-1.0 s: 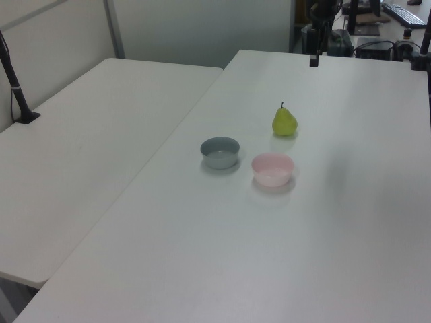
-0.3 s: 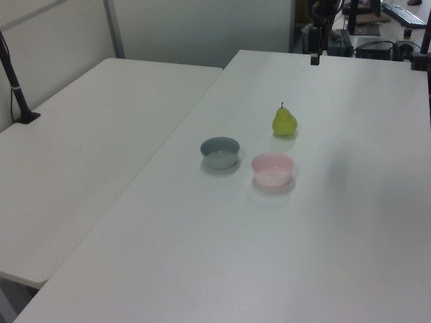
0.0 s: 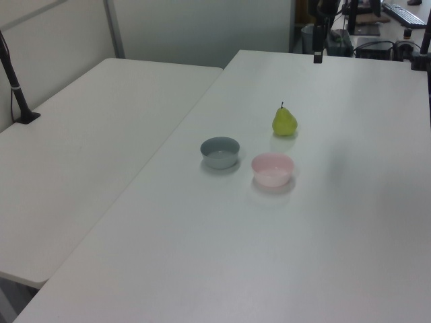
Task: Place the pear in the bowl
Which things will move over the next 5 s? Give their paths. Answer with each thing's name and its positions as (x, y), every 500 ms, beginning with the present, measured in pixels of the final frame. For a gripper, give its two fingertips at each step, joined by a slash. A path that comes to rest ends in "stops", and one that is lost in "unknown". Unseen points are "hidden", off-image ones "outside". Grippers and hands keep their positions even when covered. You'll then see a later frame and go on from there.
green pear: (285, 122) (285, 122) (285, 122) (285, 122) (285, 119) (289, 93) (290, 78) (278, 104) (274, 133) (273, 153) (274, 163)
gripper: (322, 49)/(318, 63) (311, 59)/(306, 73) (298, 95)/(293, 110) (289, 113)/(285, 128) (288, 118)/(285, 129) (293, 88)/(289, 99) (295, 72)/(290, 83) (280, 100)/(275, 113) (278, 124)/(274, 137) (275, 150)/(271, 165) (277, 155)/(273, 170)

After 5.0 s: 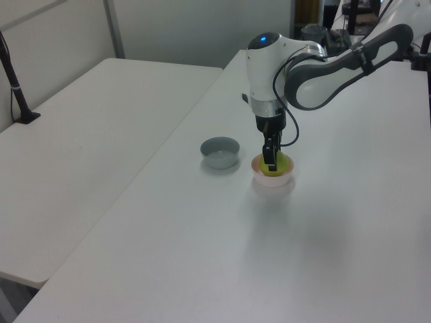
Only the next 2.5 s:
gripper: (277, 155)/(273, 170) (277, 152)/(272, 169) (276, 144)/(270, 164) (288, 108)/(280, 127) (306, 68)/(298, 84) (314, 55)/(305, 70)

